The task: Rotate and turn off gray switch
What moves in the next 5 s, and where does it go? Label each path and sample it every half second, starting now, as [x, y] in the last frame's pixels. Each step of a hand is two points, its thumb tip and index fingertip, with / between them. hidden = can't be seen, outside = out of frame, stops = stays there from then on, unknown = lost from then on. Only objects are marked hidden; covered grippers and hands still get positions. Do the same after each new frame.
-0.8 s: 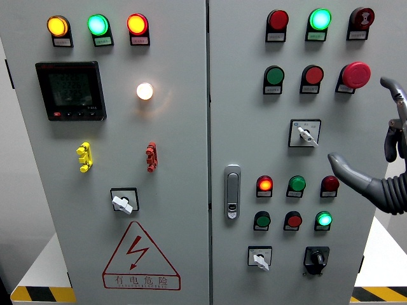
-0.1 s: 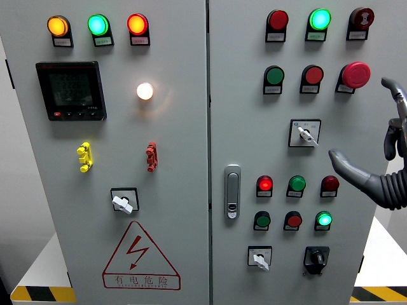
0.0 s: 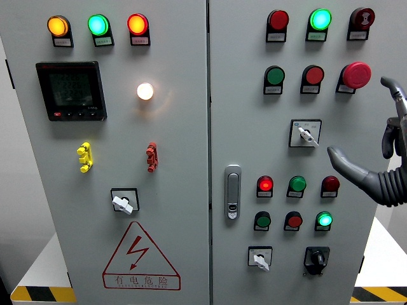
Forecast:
robot hand: [330, 149]/[383, 80] [322, 148]/[355, 116] [310, 149]/[341, 132] [300, 149]/[328, 141] [293, 148]/[321, 141] [290, 147]/[317, 142] [294, 140]/[315, 141] [298, 134]/[313, 140] [300, 132]/[313, 141] [303, 132]/[314, 144] [310, 129]/[317, 138]

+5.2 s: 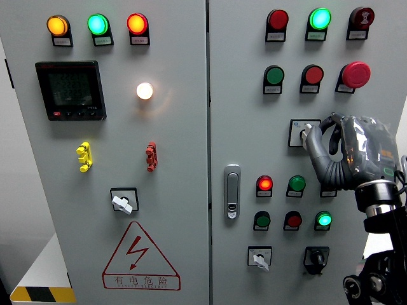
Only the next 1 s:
robot hand: [314, 128]/[319, 133] [311, 146]/[330, 132] [317, 184]/[348, 129]

